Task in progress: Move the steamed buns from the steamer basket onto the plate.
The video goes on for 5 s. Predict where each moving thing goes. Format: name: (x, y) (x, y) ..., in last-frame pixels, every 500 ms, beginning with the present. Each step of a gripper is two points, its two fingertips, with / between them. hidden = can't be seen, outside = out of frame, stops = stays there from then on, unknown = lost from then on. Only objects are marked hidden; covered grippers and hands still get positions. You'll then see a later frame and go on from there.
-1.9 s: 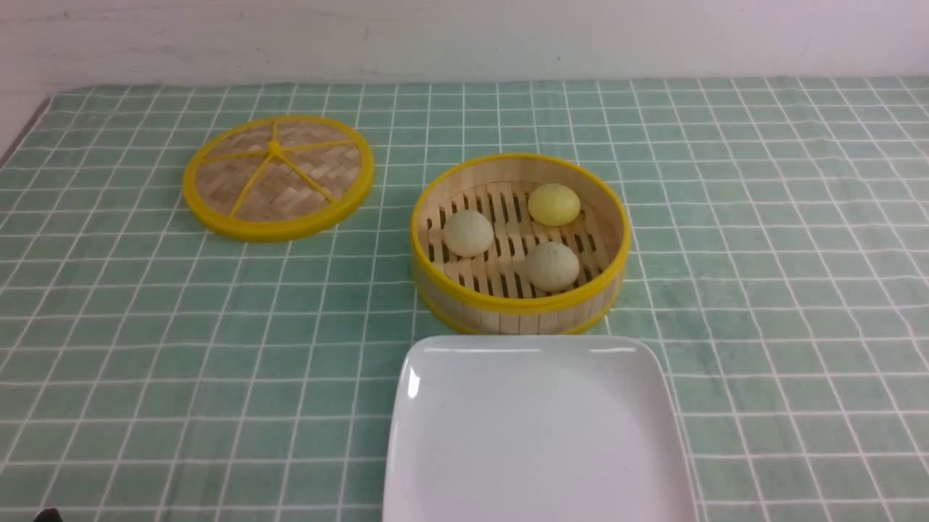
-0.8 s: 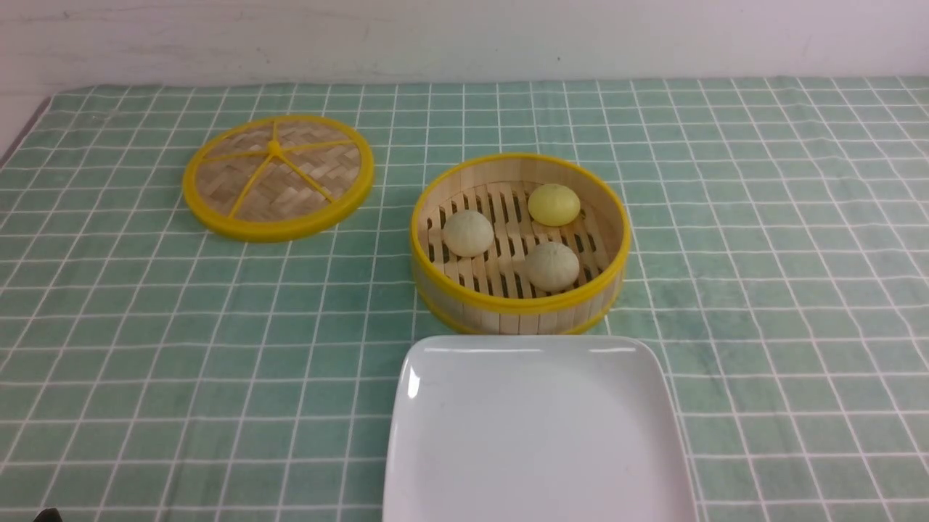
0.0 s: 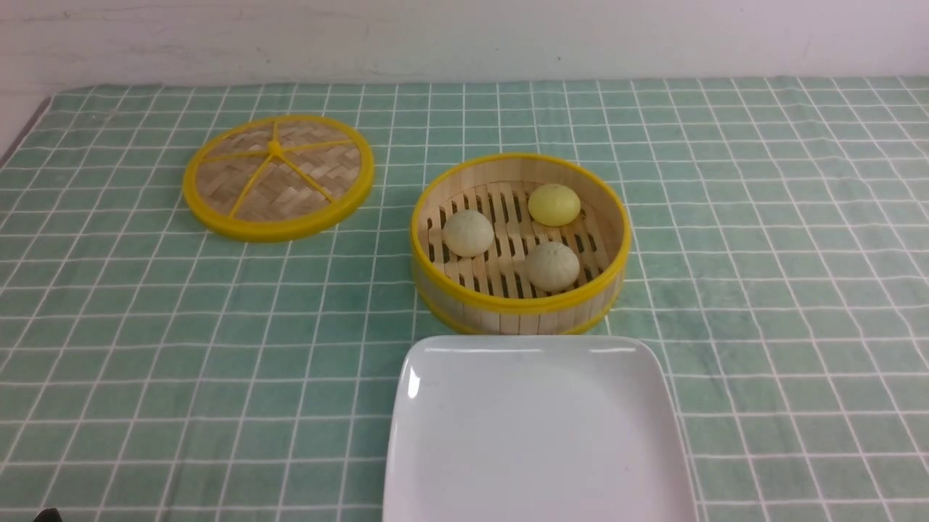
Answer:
robot's left gripper: outside outside outside outside/(57, 518) outside/(33, 431) outside/(23, 424) (30, 467)/(74, 445) (17, 423)/(79, 414) (78, 335)/(138, 331) (116, 312)/(173, 314) (192, 318)/(240, 319)
robot's right gripper: outside outside outside outside outside outside outside outside (809, 47)/(824, 41) (670, 118)/(686, 108) (575, 191)/(590, 180)

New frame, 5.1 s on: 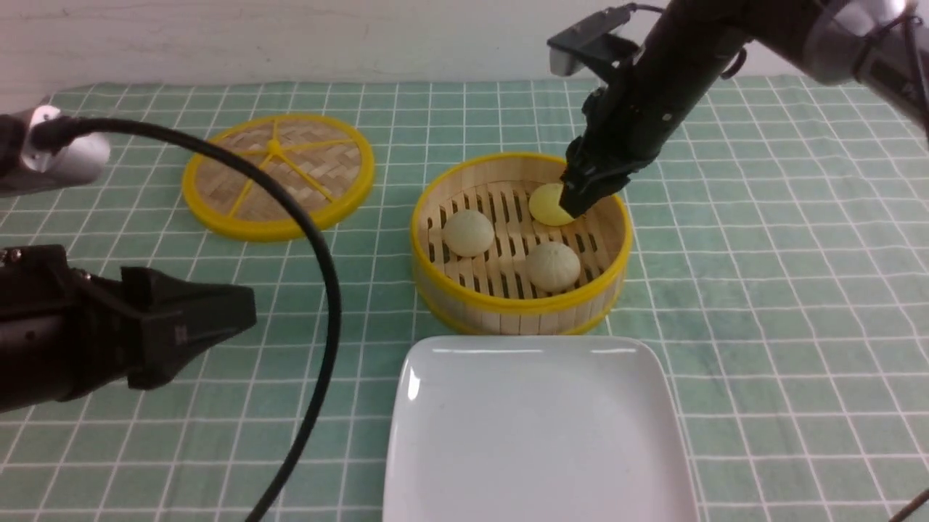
beige steamed bun: (552, 267) (552, 267) (552, 267) (556, 268) (559, 99) (652, 152) (635, 354) (603, 403) (595, 402) stops
robot's left gripper: (202, 305)/(248, 306) (205, 288)/(251, 290) (203, 287)/(249, 289) (202, 287)/(249, 289) (202, 287)/(249, 289) (198, 281)/(245, 283) stops
robot's right gripper: (567, 208)/(582, 196) (547, 241)/(561, 227) (540, 261)/(559, 241) (543, 269)/(551, 261) (560, 93)/(562, 91) (661, 88)/(664, 86) (630, 388)/(632, 386) (601, 396)/(604, 392) (576, 333)/(606, 287) (588, 113)/(626, 85) (576, 68)/(617, 48)

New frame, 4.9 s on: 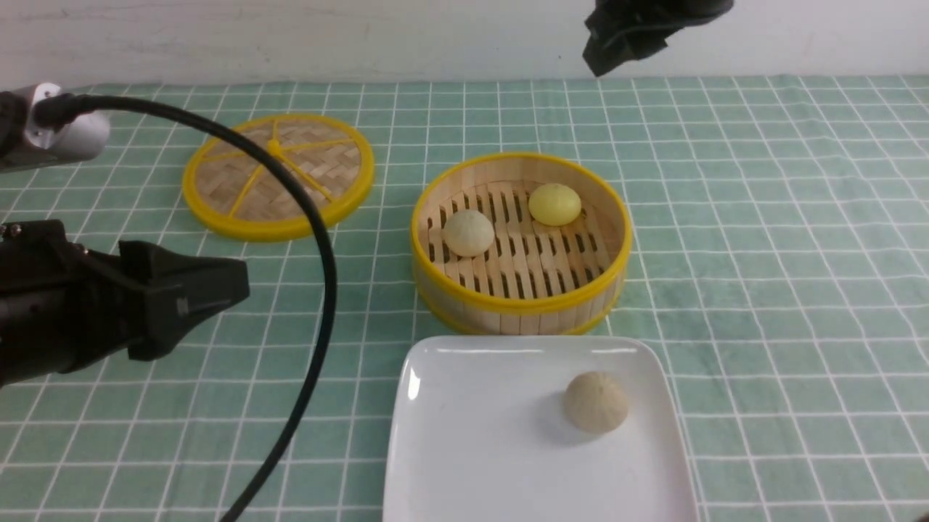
robot's right gripper: (592, 64)/(633, 43) (545, 182)/(579, 166) (541, 205)/(573, 187) (560, 194)/(565, 191) (563, 220)/(563, 220) (561, 143)/(561, 143) (551, 153)/(574, 136) (544, 181)/(571, 161) (545, 193)/(570, 175) (556, 197)/(560, 193) (567, 22)/(569, 21)

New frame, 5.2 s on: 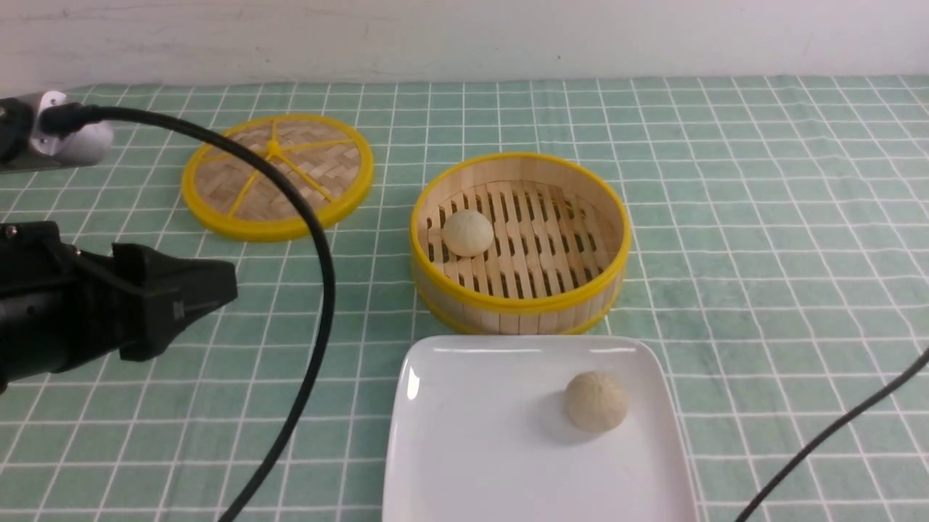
yellow steamed bun: hidden hidden (581, 215) (528, 387) (529, 395) stops
robot's left gripper: (182, 276)/(231, 279) (181, 276)/(230, 279) (180, 275)/(229, 278) (181, 275)/(230, 278) (180, 275)/(229, 278) (180, 275)/(229, 278) (180, 275)/(229, 278) (217, 281)/(261, 279) (311, 179)/(341, 190) (419, 174)/(450, 187) (448, 203)/(478, 216)
robot's right gripper: outside outside (609, 258)/(610, 256) (516, 384)/(517, 382) (527, 380)/(529, 378) (529, 393)/(532, 388) (506, 355)/(526, 318) (630, 91)/(674, 37) (866, 13)/outside (889, 53)/outside (890, 55)/outside

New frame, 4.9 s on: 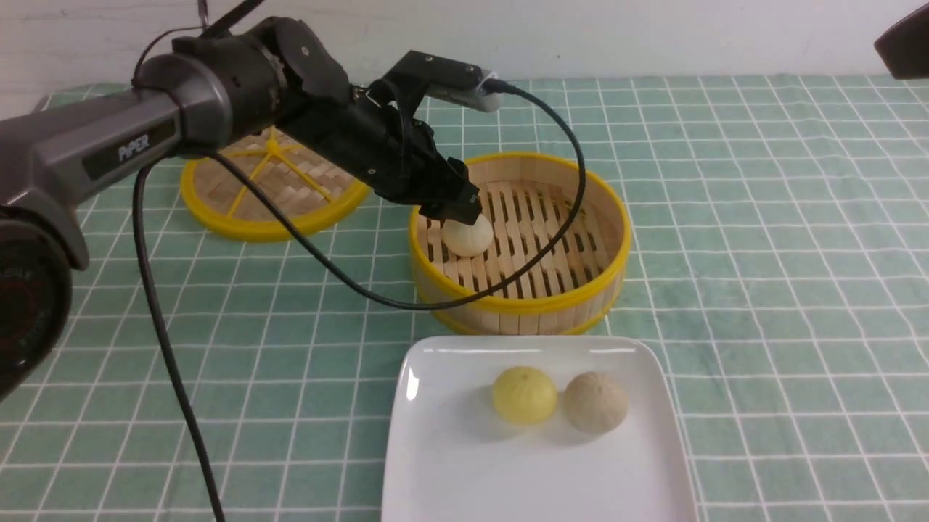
beige steamed bun: (467, 233) (467, 233) (467, 233) (467, 233) (470, 191) (405, 165) (406, 345) (461, 399) (471, 415) (471, 422) (472, 428)
robot's left gripper: (449, 201)/(478, 214) (453, 199)/(481, 213) (463, 199)/(490, 215) (464, 214)/(484, 225) (476, 173)/(478, 175) (407, 141)/(410, 142) (407, 320)/(410, 321) (480, 394)/(483, 395) (470, 394)/(473, 396) (455, 383)/(486, 398) (447, 286)/(488, 304)
robot's right gripper: (890, 55)/outside (875, 88)/outside (875, 86)/outside (877, 86)/outside (877, 81)/outside (871, 65)/outside (870, 62)/outside (854, 72)/(915, 24) (857, 82)/(917, 34) (857, 82)/(917, 34) (863, 79)/(924, 30)

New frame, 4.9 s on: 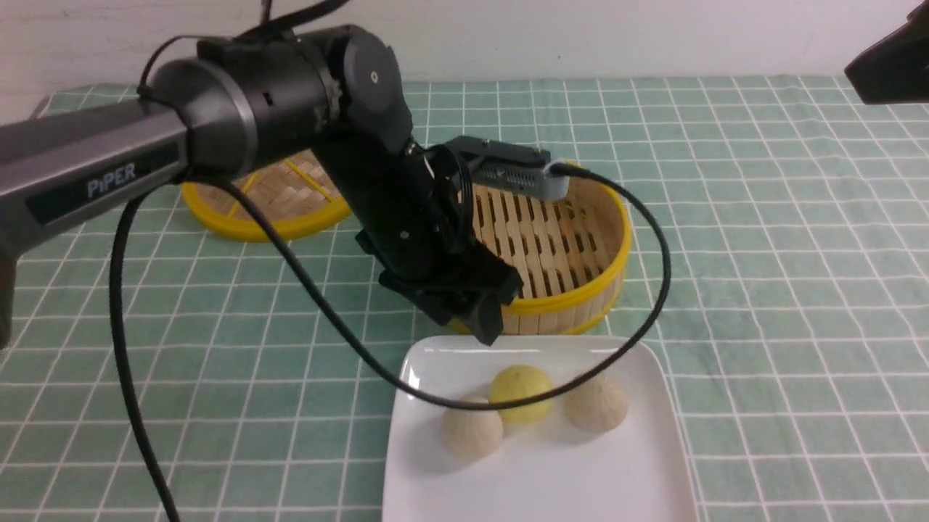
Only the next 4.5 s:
robot's left gripper: (453, 317)/(493, 335) (354, 22)/(410, 46) outside outside outside outside outside outside outside outside
robot's right gripper: (859, 81)/(919, 33) (922, 5)/outside outside outside outside outside outside outside outside outside

